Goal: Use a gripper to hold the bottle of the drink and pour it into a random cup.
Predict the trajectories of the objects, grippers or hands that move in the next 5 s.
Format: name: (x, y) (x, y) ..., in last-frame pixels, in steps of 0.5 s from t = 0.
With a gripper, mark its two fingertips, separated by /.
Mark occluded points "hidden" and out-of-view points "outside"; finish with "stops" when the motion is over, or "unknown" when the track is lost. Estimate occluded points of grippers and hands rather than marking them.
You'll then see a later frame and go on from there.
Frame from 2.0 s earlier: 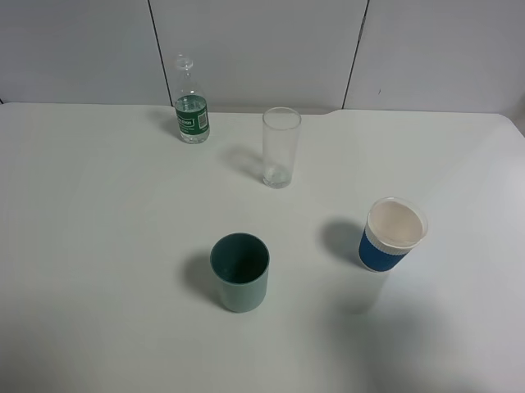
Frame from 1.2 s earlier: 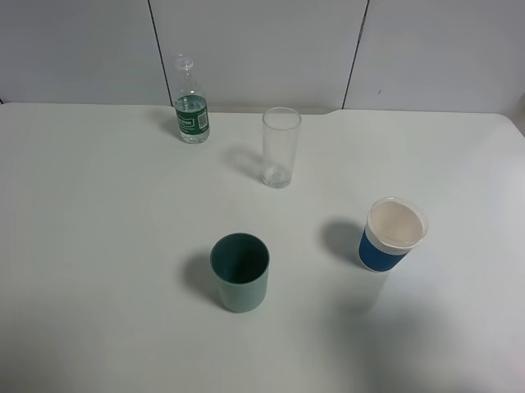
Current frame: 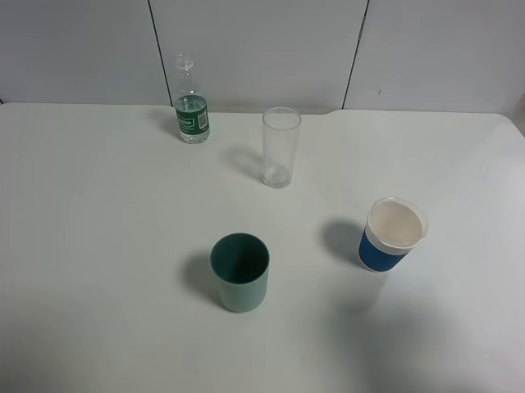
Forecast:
black robot gripper: outside outside outside outside outside (10, 128)/(0, 109) (60, 129)/(33, 110) (112, 130)/(68, 111) (151, 130)/(97, 111) (169, 126)/(118, 109) (187, 123)/(139, 107)

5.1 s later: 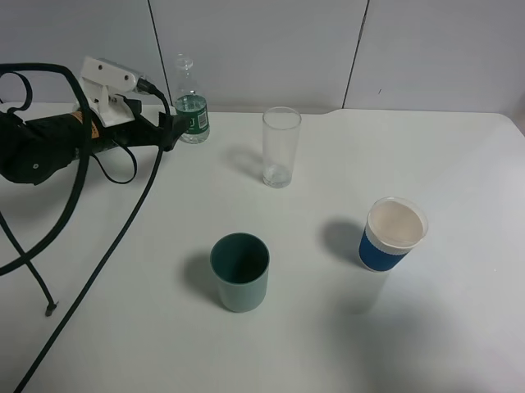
clear plastic bottle with green label: (190, 105) (190, 105) (190, 105) (190, 105) (190, 105) (193, 105) (195, 105) (189, 98) (178, 85) (187, 82) (197, 88)
black robot gripper: (189, 122)/(143, 106) (199, 118)/(155, 105) (207, 112)/(166, 100) (216, 107)/(177, 96) (224, 111)/(187, 98) (219, 108)/(191, 100) (215, 106)/(193, 99) (209, 101)/(185, 93) (198, 92)/(172, 82) (208, 91)/(183, 77) (215, 101)/(195, 80)

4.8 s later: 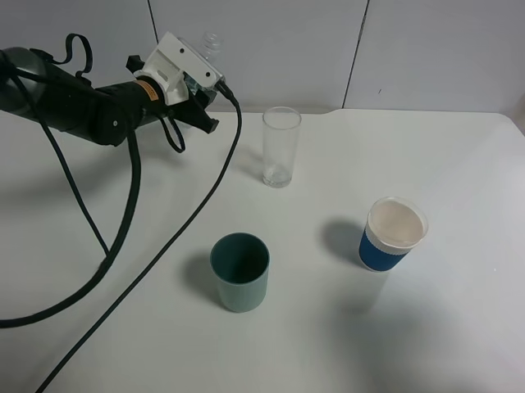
clear plastic bottle with green label: (194, 84) (200, 93) (205, 94) (210, 95) (211, 94) (213, 93) (217, 91) (218, 90) (219, 86) (220, 83) (221, 81)
black robot gripper: (214, 95)/(191, 78) (217, 107)/(200, 82) (220, 109)/(207, 80) (223, 111)/(214, 79) (223, 111)/(217, 78) (222, 110)/(218, 76) (222, 109)/(221, 73) (223, 107)/(222, 72) (223, 104)/(224, 68) (223, 100)/(225, 64) (222, 98)/(227, 62)

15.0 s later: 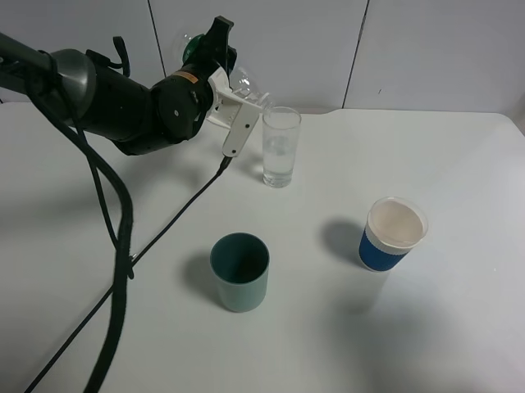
clear plastic bottle with green label: (220, 68) (221, 67) (221, 66) (221, 66) (220, 71) (217, 78) (202, 69) (188, 61) (162, 66) (144, 84) (152, 115)
black robot gripper: (214, 85)/(235, 53) (213, 84)/(237, 53) (213, 82)/(238, 53) (215, 82)/(237, 52) (222, 86)/(229, 54) (232, 90)/(217, 60) (221, 77)/(198, 56) (211, 64)/(179, 53) (187, 70)/(152, 62) (167, 93)/(132, 83) (175, 121)/(140, 110)

